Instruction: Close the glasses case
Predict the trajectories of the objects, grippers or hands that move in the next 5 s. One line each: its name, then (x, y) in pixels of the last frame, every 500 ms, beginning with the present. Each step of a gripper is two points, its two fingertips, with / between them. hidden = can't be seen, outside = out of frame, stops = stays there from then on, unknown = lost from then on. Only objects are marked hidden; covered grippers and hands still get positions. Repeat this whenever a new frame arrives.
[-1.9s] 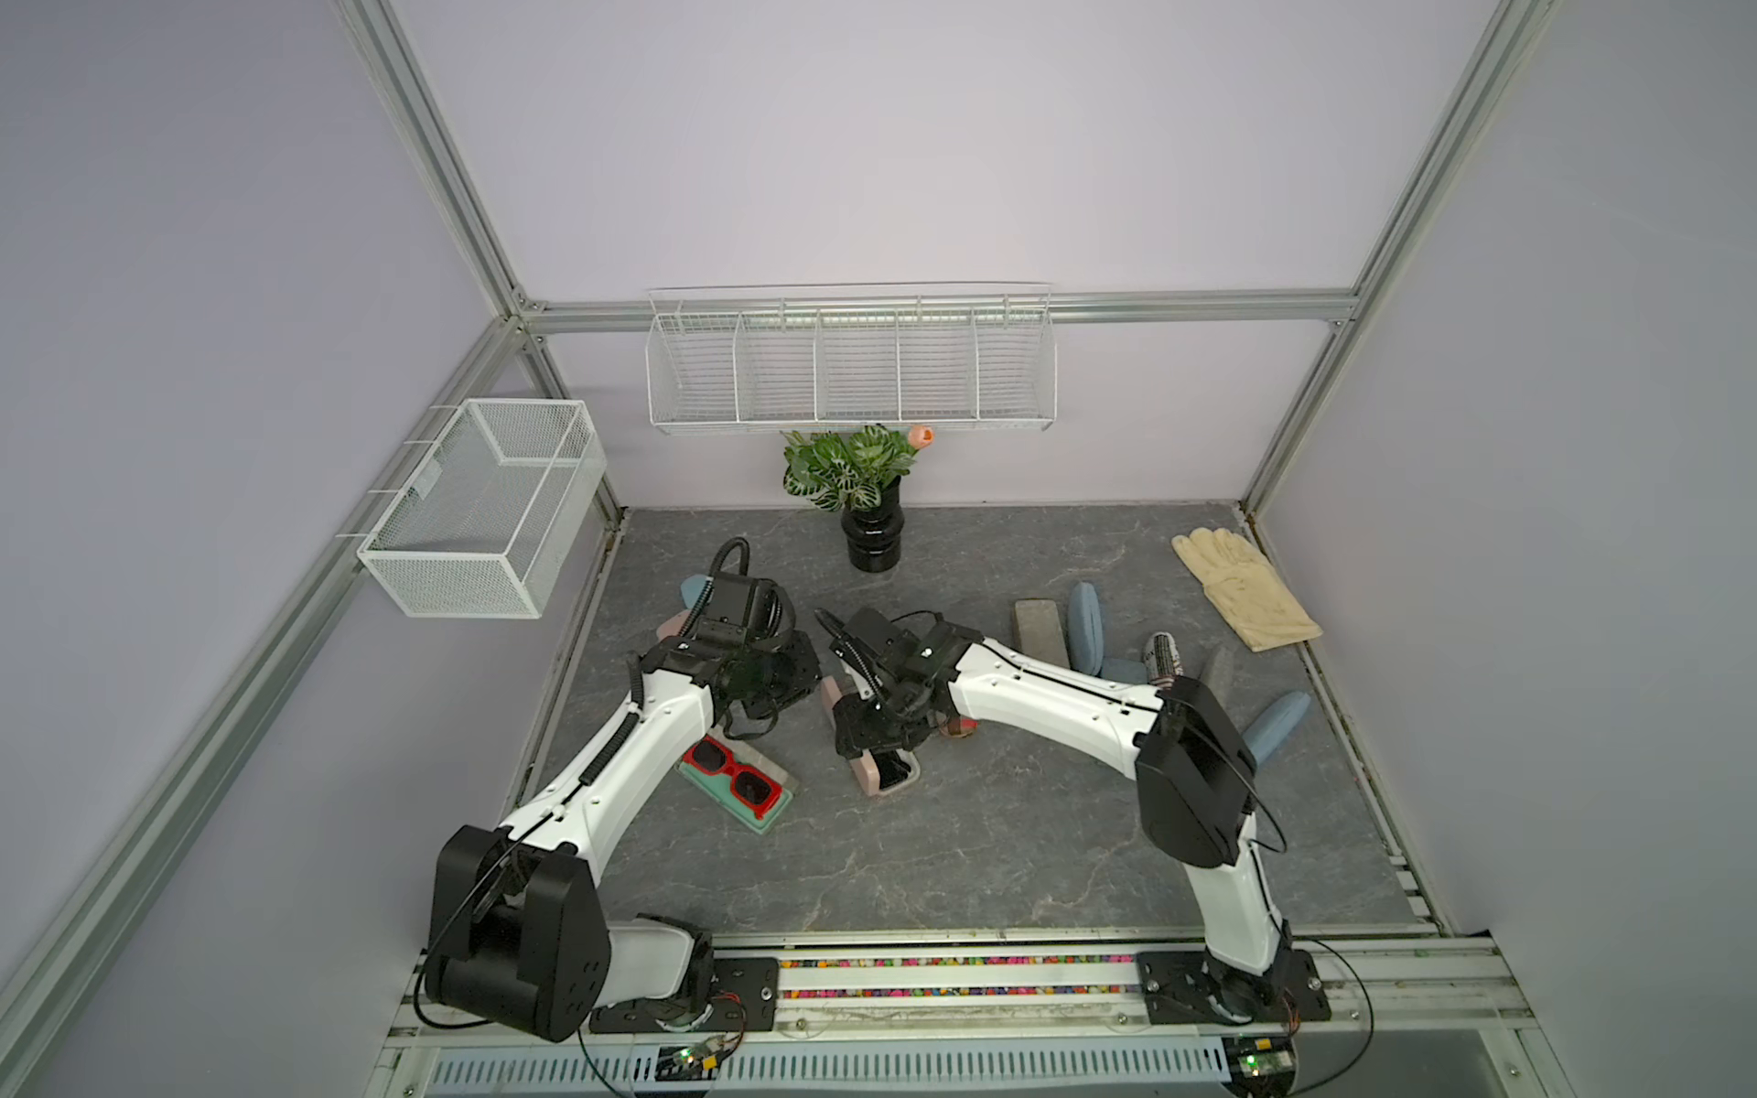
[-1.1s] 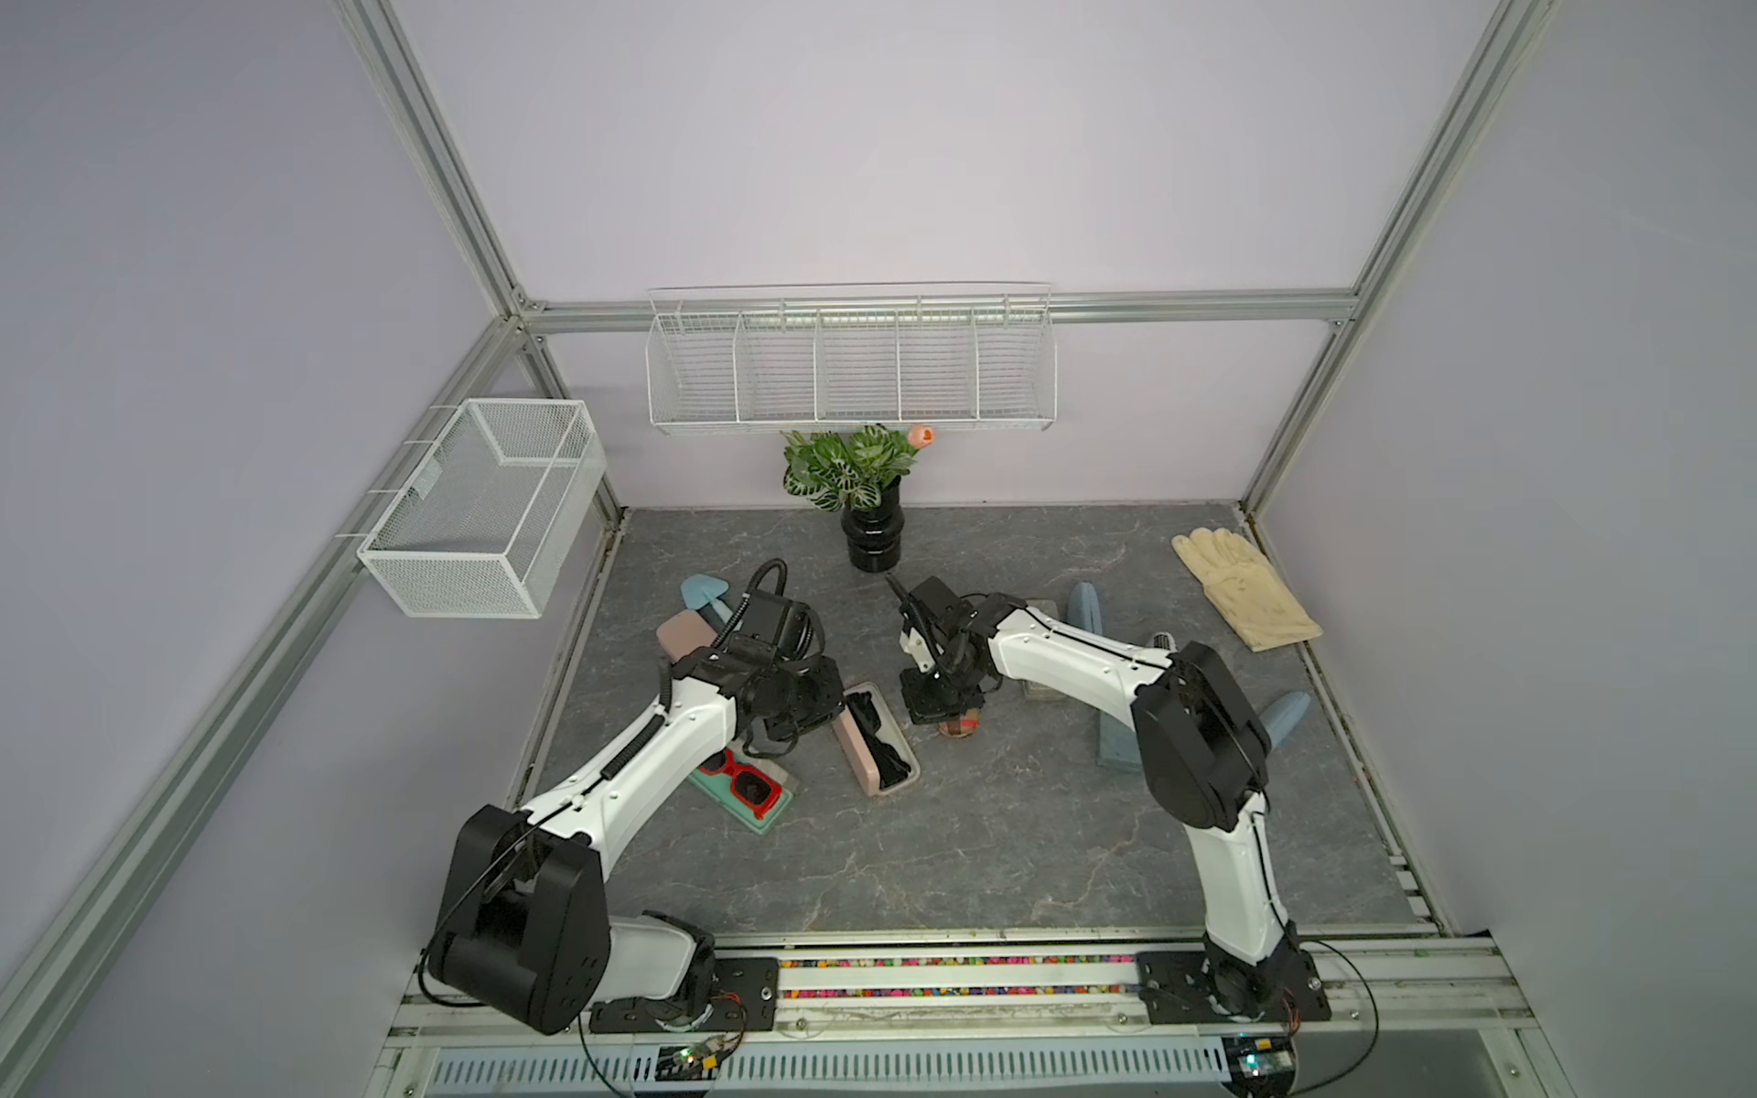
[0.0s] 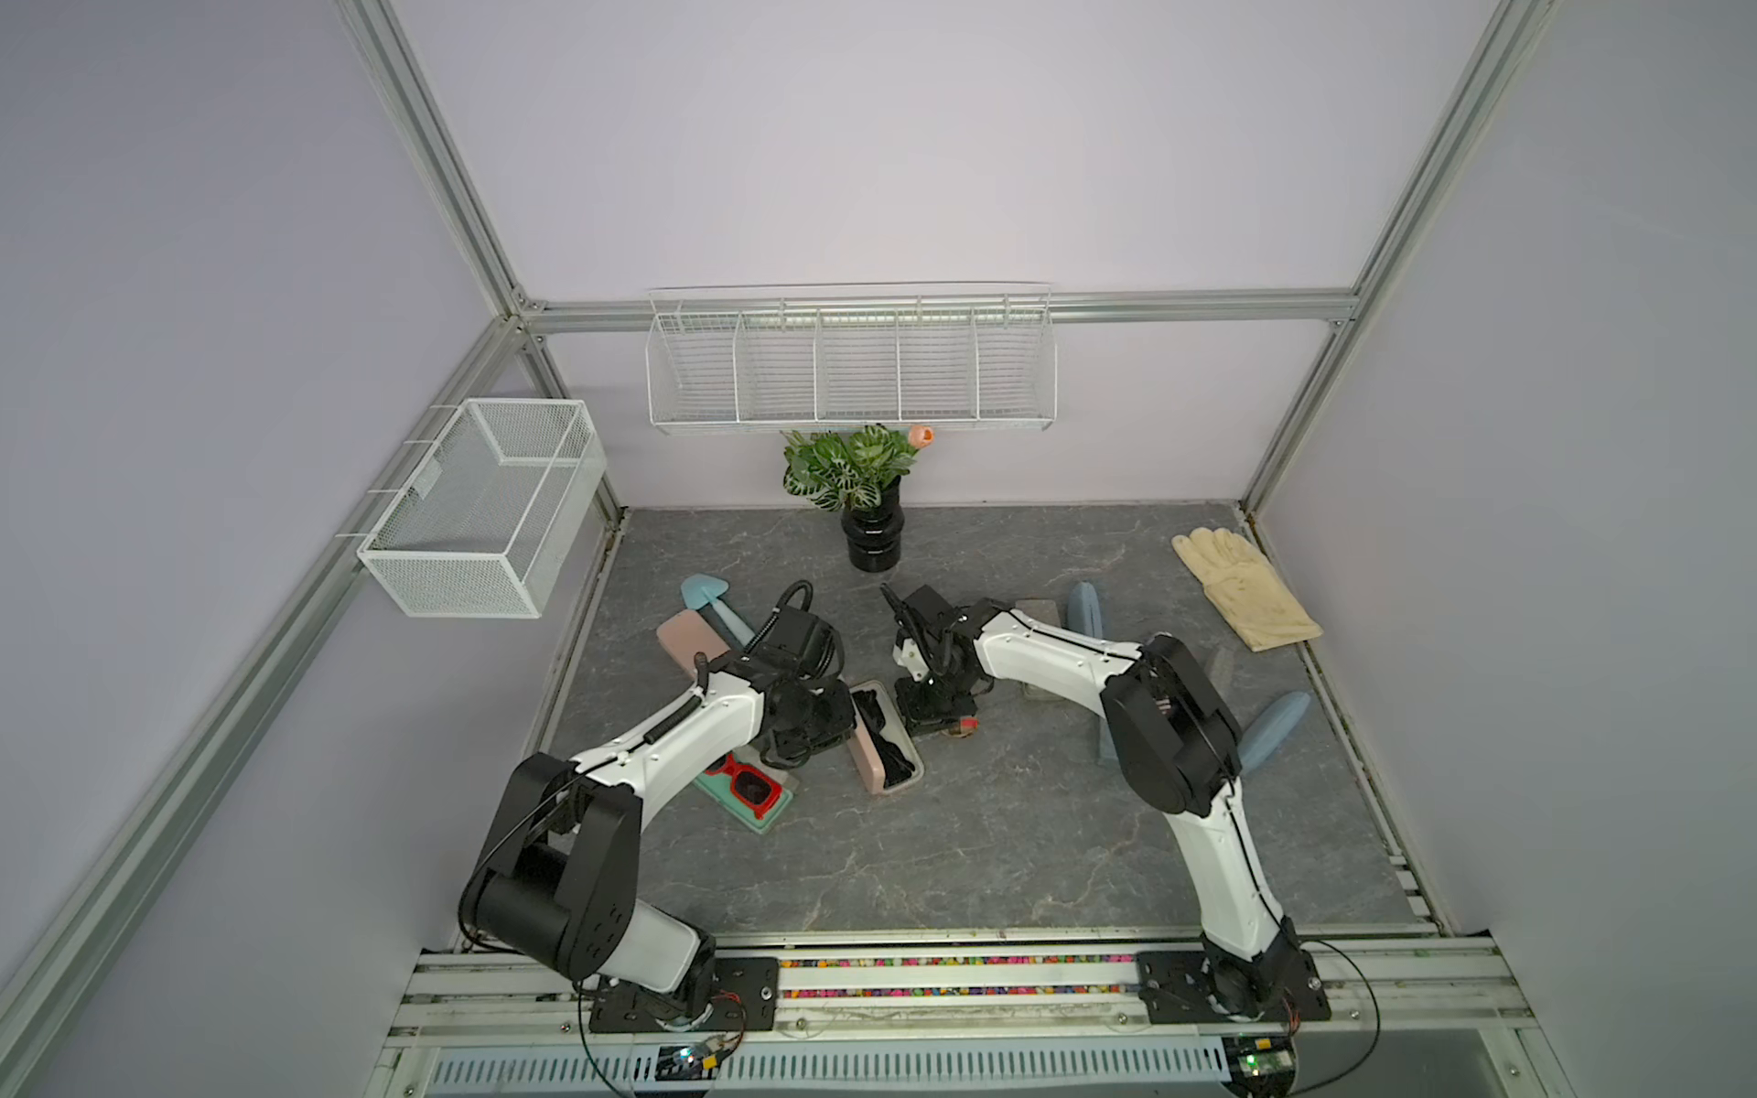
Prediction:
grey glasses case with green lining: (736, 774) (736, 774) (736, 774) (736, 774) (736, 774) (736, 774) (731, 772) (732, 768) (764, 761) (853, 734) (962, 752)
red sunglasses: (730, 774) (730, 774) (730, 774) (730, 774) (730, 774) (730, 774) (730, 774) (737, 776) (766, 767) (853, 742) (960, 753)
robot's left gripper: (845, 737)/(846, 737) (883, 730)/(884, 730) (861, 703)/(862, 703) (710, 706)/(755, 673) (651, 778)/(678, 747) (650, 778)/(673, 747) (657, 775)/(678, 747) (662, 773)/(683, 745) (676, 761)/(695, 736) (723, 737)/(735, 719) (815, 719)/(828, 707)
robot's right gripper: (908, 733)/(914, 732) (900, 735)/(906, 734) (891, 713)/(913, 709) (809, 735)/(843, 710) (787, 747)/(813, 724) (753, 782)/(780, 752) (764, 786)/(781, 766) (778, 771)/(785, 762) (808, 762)/(815, 754) (893, 746)/(902, 739) (1001, 768)/(1011, 762)

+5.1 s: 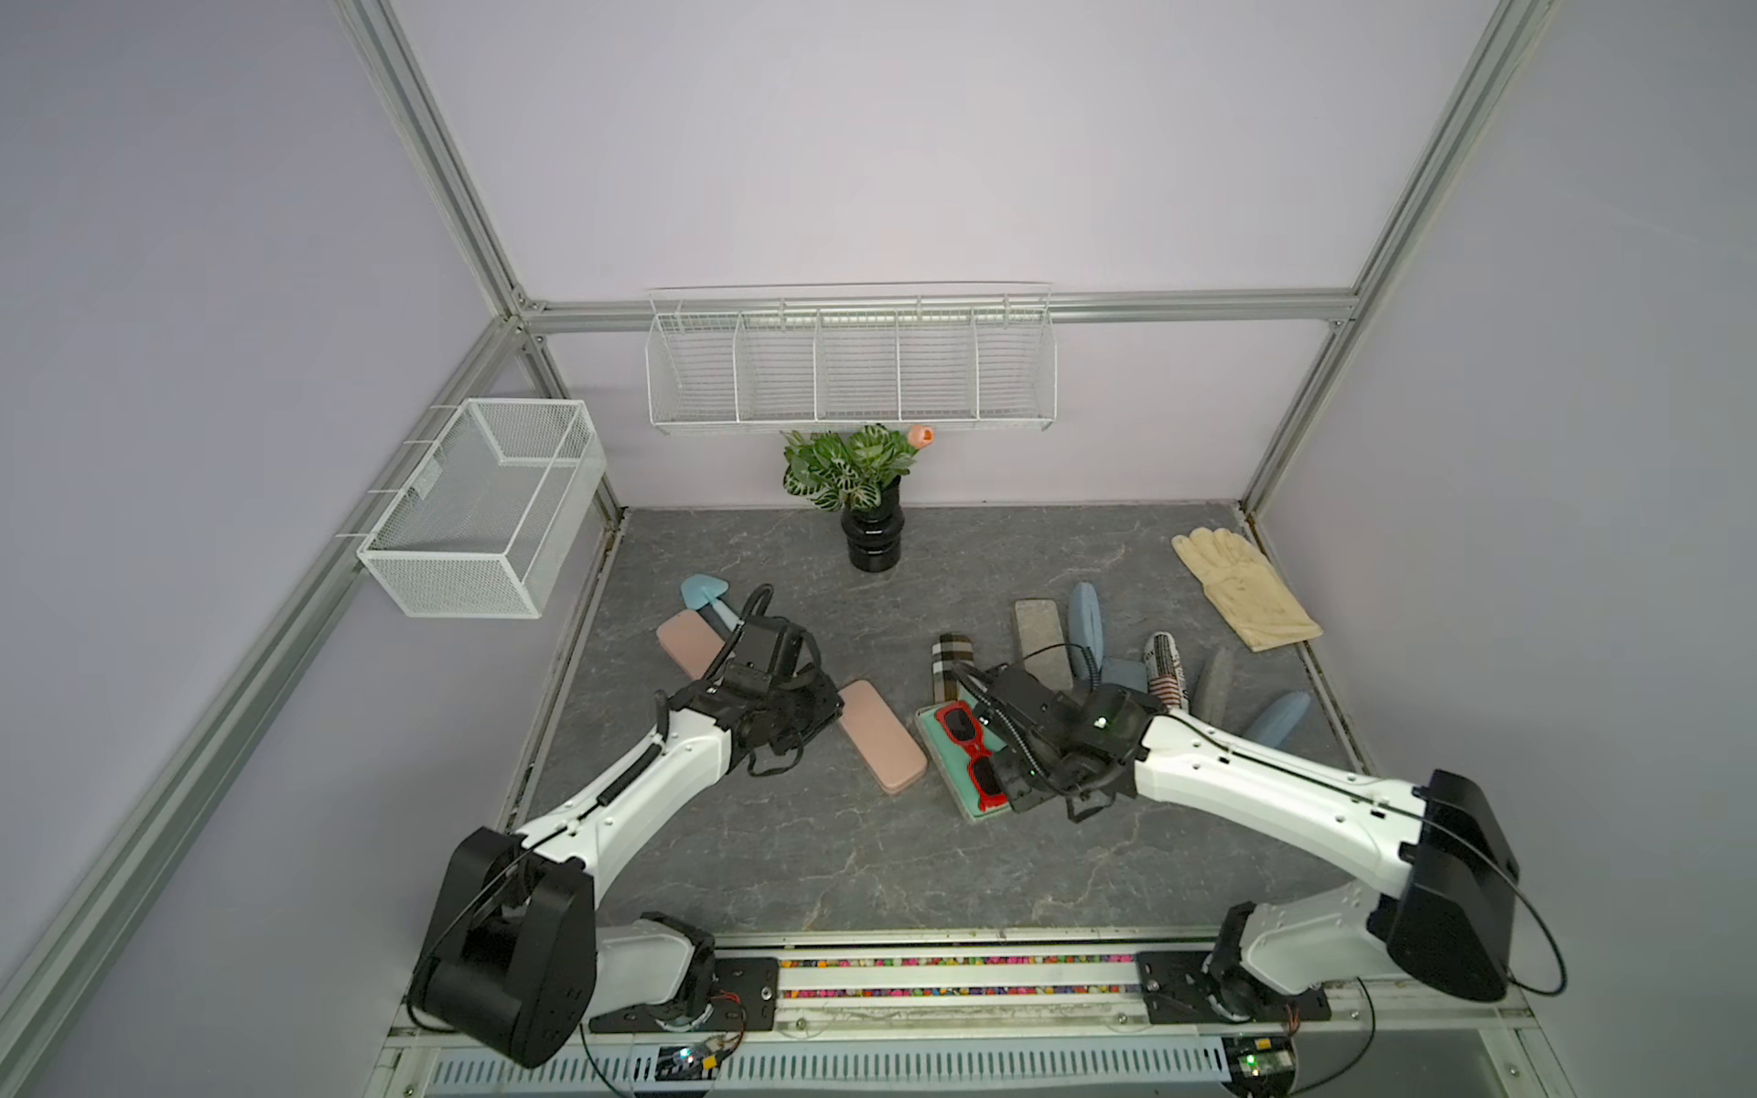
grey glasses case with green lining: (977, 755) (1060, 799) stops
red sunglasses: (975, 755) (1057, 796) (1055, 805) (1057, 807) (1060, 807) (1059, 808) (1057, 810) (1050, 810) (1049, 810) hidden hidden
robot's left gripper: (828, 714)/(840, 703) (913, 722)/(915, 721) (957, 747)/(959, 746) (1003, 779)/(1004, 779) (1006, 800)/(1007, 800) (999, 812)/(1000, 812) (1012, 809)/(1013, 809) (1015, 807)/(1016, 807) (1015, 807)/(1016, 807) (1017, 805)/(1019, 805) (934, 724)/(1004, 712)
robot's right gripper: (1015, 773)/(1026, 768) (1094, 821)/(1107, 818) (1080, 826)/(1112, 820) (1111, 793)/(1120, 792) (1119, 809)/(1126, 808) (1099, 805)/(1107, 804) (1091, 814)/(1099, 813) (1080, 816)/(1087, 816) (1075, 816)/(1082, 815) (1054, 799)/(1070, 798) (1075, 766)/(1125, 766)

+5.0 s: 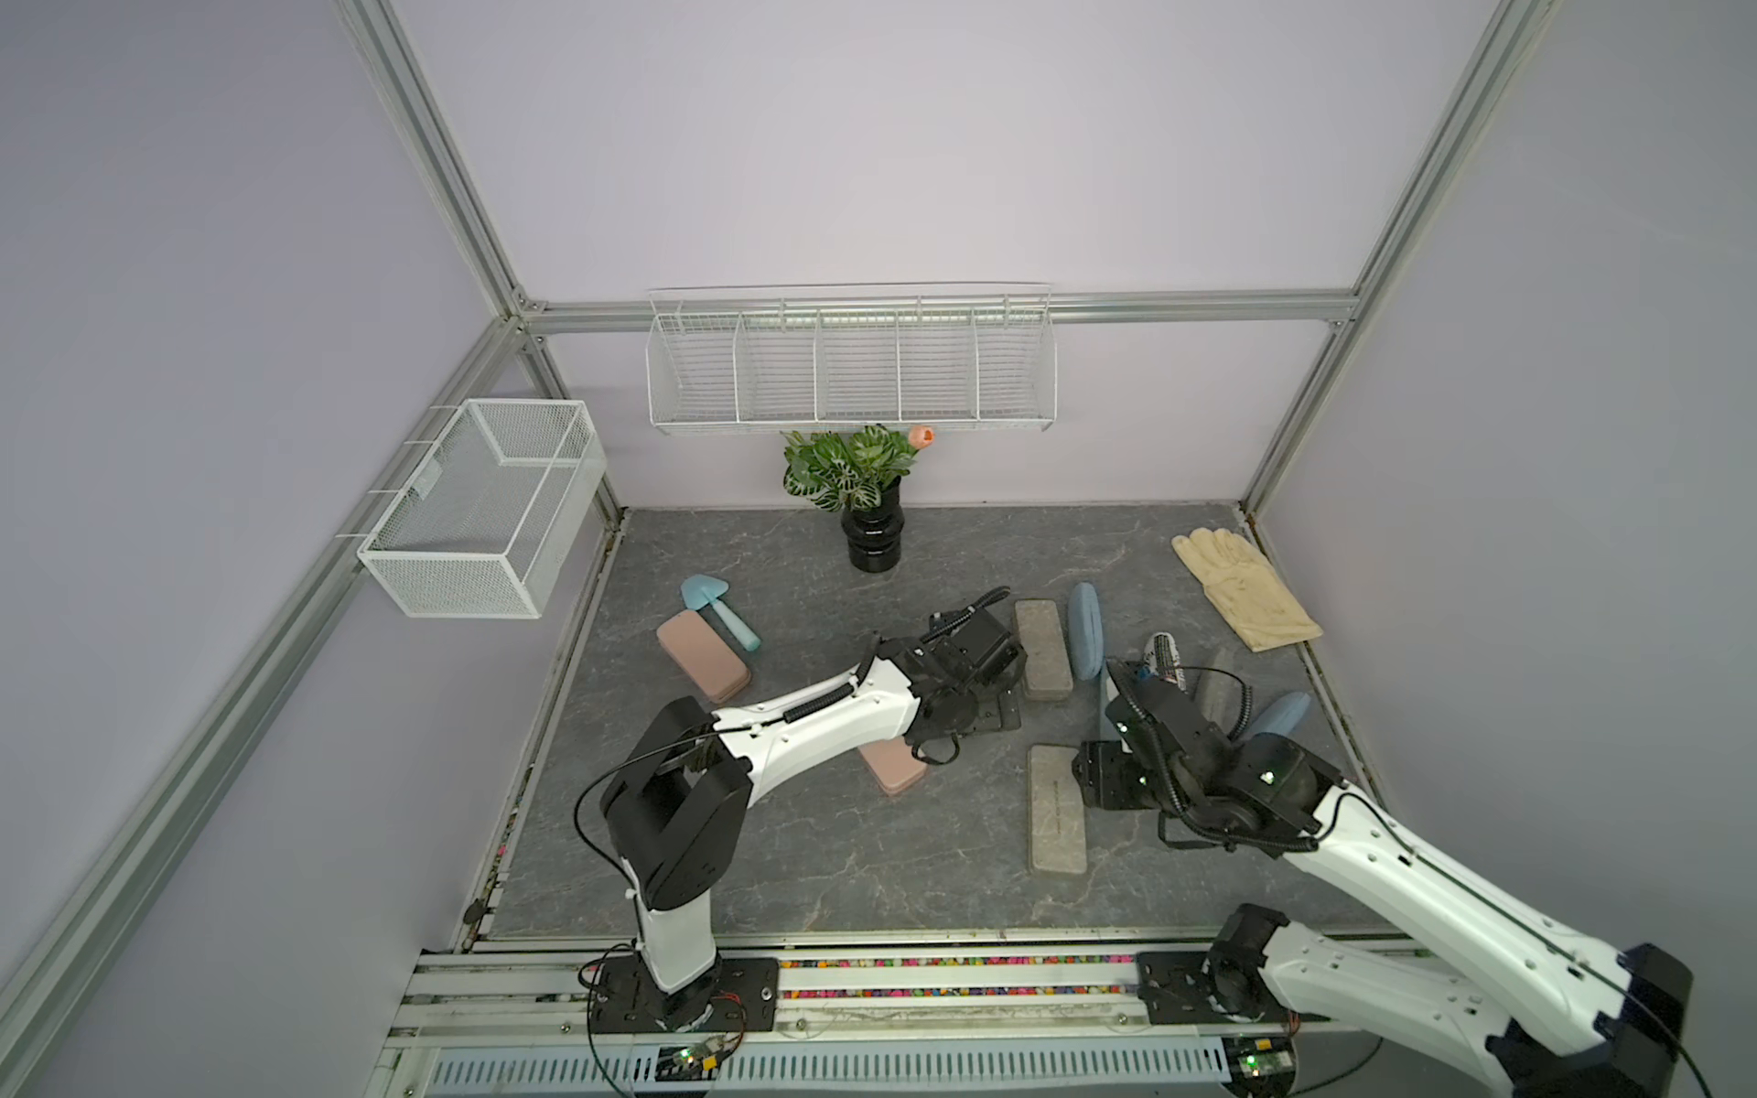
tan plaid glasses case: hidden (944, 684) (942, 684) (945, 684) (951, 682) (967, 675) (984, 667) stops
robot's left gripper: (934, 724)/(1004, 712) (911, 696)/(973, 693) (918, 693)/(976, 692) (927, 688)/(970, 687) (929, 687)/(967, 687) (919, 695)/(951, 683) (962, 632)/(968, 623) (947, 645)/(966, 624) (895, 650)/(927, 632) (878, 667)/(911, 649) (874, 651)/(925, 631)
robot's right gripper: (1075, 766)/(1125, 766) (1065, 765)/(1115, 764) (1060, 768)/(1109, 767) (1055, 771)/(1104, 770) (1051, 770)/(1100, 769) (1021, 723)/(1066, 724) (979, 695)/(1012, 698) (987, 669)/(1031, 661) (958, 665)/(1007, 661) (964, 682)/(1012, 679) (985, 652)/(1039, 654)

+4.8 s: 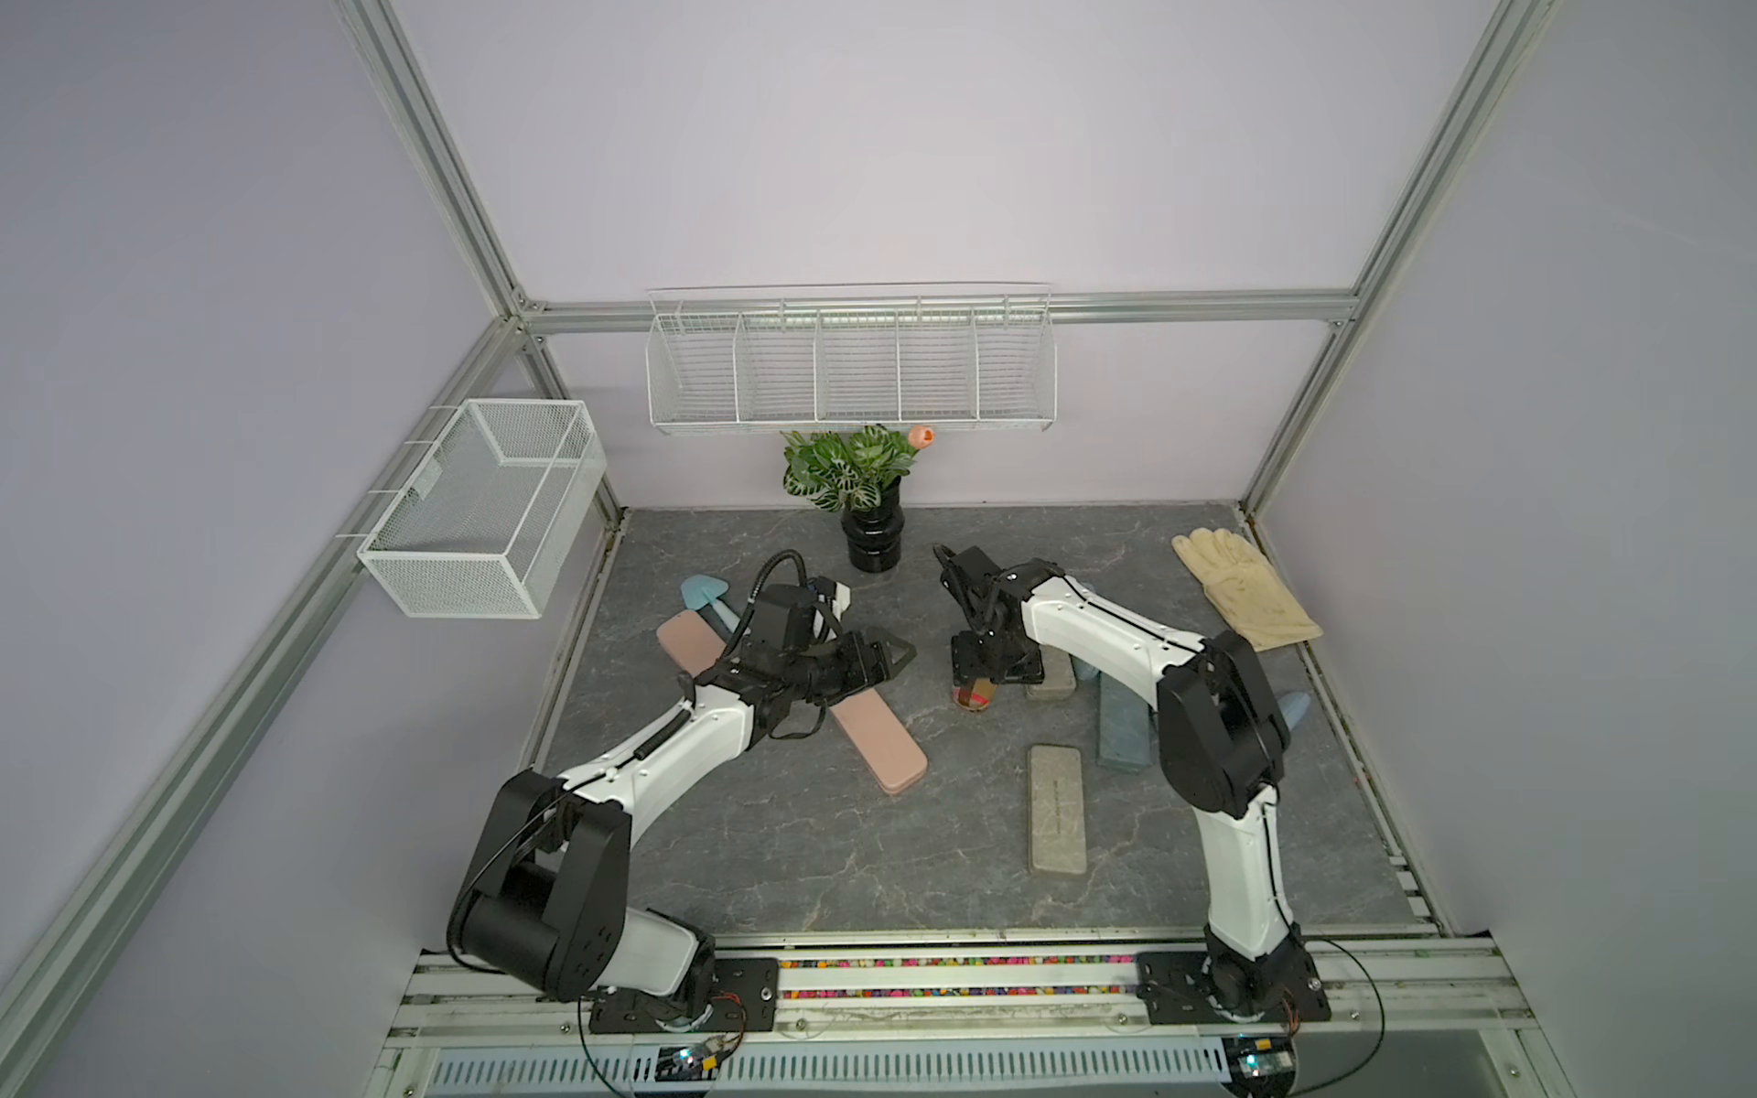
tan plaid glasses case: (977, 662) (978, 662) (979, 662) (980, 662) (980, 662) (978, 662) (977, 662) (965, 656) (954, 637) (966, 613) (963, 606)
robot's left gripper: (873, 671)/(911, 651) (909, 638)/(968, 633) (945, 644)/(1004, 655) (953, 659)/(1005, 670) (960, 658)/(1009, 669) (964, 660)/(1005, 670) (967, 661)/(1003, 670) (955, 666)/(991, 668) (940, 652)/(964, 637) (961, 618)/(970, 599) (964, 609)/(964, 590)
robot's right gripper: (967, 678)/(1016, 677) (1030, 640)/(1086, 645) (1067, 658)/(1124, 666) (1067, 668)/(1123, 677) (1063, 672)/(1118, 681) (1061, 670)/(1117, 680) (1059, 671)/(1114, 681) (1043, 670)/(1095, 680) (990, 664)/(1030, 673) (967, 653)/(999, 662) (970, 636)/(996, 646)

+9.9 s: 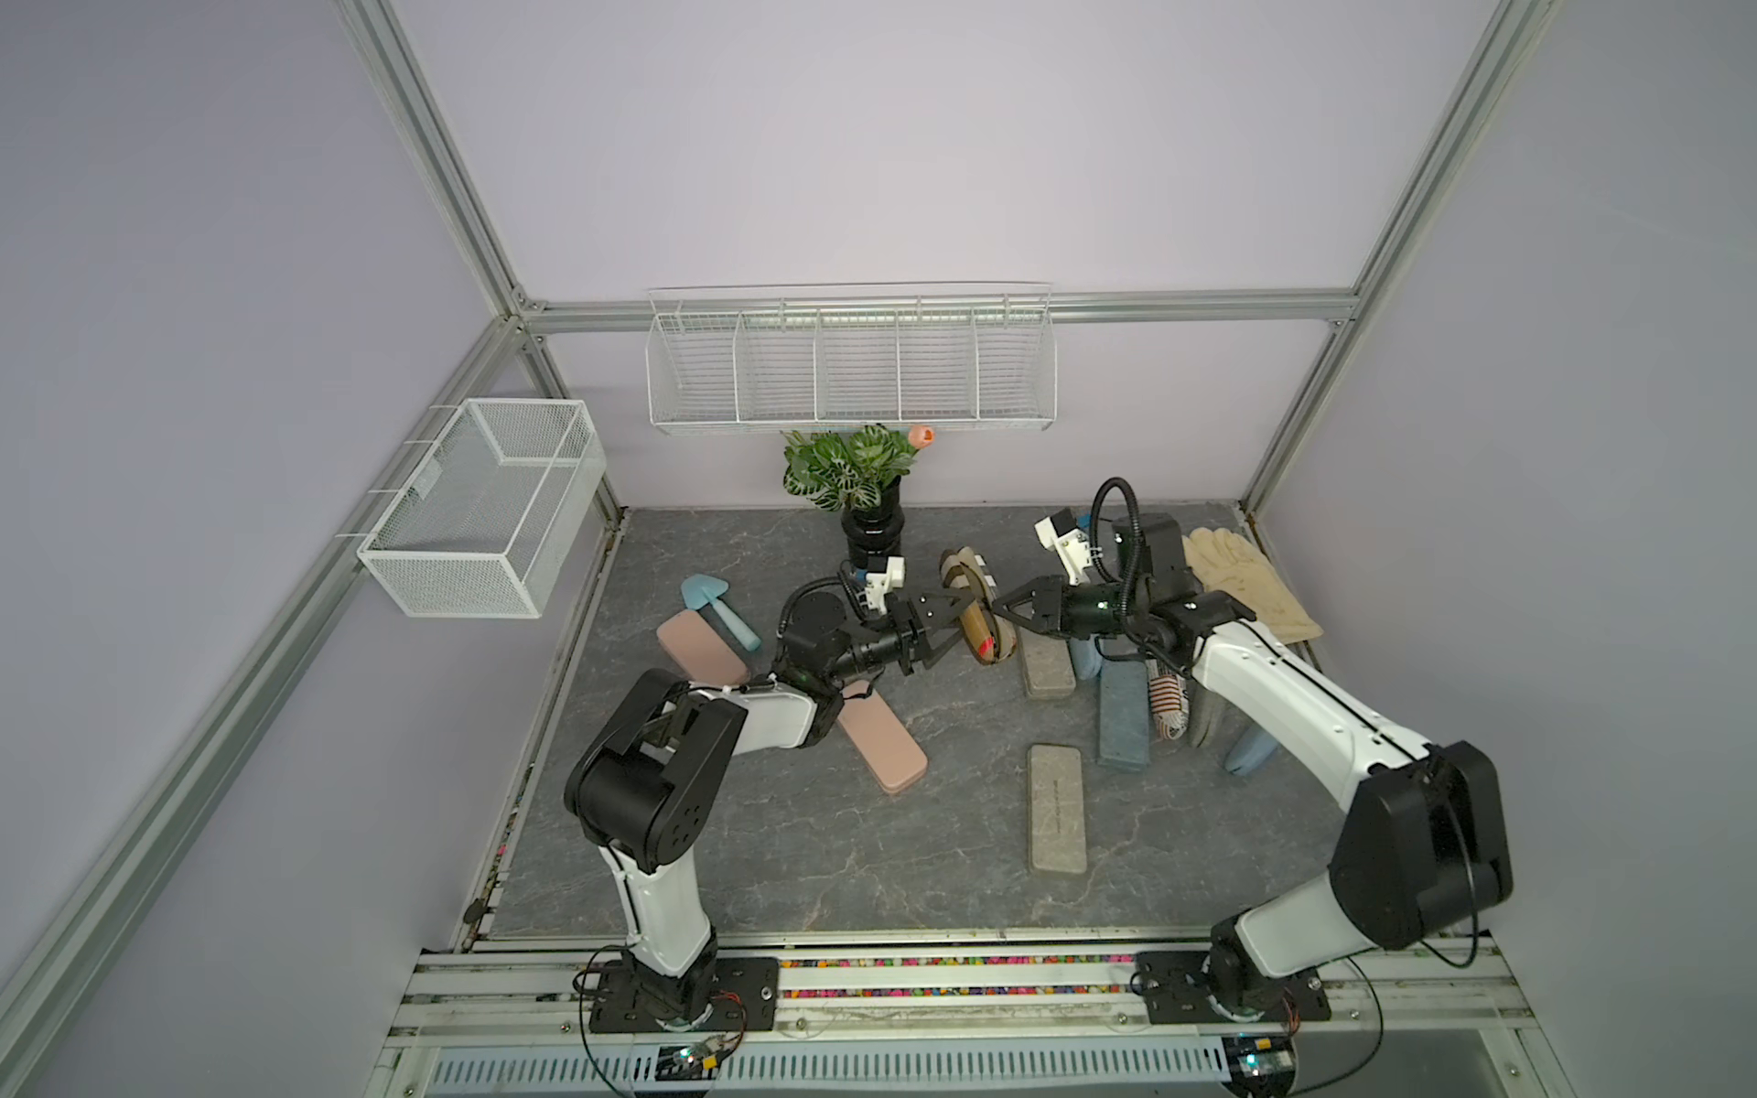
tan plaid glasses case: (975, 604) (975, 606) (976, 604) (983, 602) (982, 632) (969, 672) (968, 664) (961, 664) (965, 666) (964, 665) (948, 674)
robot's left gripper: (972, 624)/(974, 601) (970, 624)/(972, 600) (969, 625)/(971, 600) (969, 616)/(969, 592) (974, 619)/(971, 587) (946, 643)/(945, 615) (931, 639)/(948, 616) (913, 643)/(940, 622) (907, 644)/(935, 623) (905, 654)/(933, 632) (901, 660)/(931, 637)
robot's right gripper: (992, 611)/(999, 613) (992, 611)/(999, 613) (994, 611)/(1001, 613) (996, 623)/(1003, 625) (1005, 638)/(1013, 640) (1015, 670)/(1024, 672) (995, 696)/(1021, 701) (977, 687)/(1006, 695) (980, 693)/(993, 696) (986, 696)/(996, 699) (969, 696)/(974, 698)

